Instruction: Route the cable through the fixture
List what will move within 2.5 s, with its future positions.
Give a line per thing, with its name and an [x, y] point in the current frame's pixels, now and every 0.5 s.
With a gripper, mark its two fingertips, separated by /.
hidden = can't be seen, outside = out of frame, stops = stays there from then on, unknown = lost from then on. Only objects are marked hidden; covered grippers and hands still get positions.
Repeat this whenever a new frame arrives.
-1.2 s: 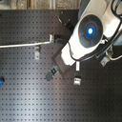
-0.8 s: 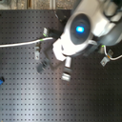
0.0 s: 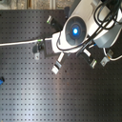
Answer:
white cable: [63, 40] [64, 40] [64, 39] [64, 39] [64, 38] [64, 37]
robot's right gripper: [70, 46]/[71, 46] [70, 42]/[71, 42] [71, 44]/[72, 44] [72, 43]/[73, 43] [70, 43]/[70, 44] [71, 42]/[72, 43]

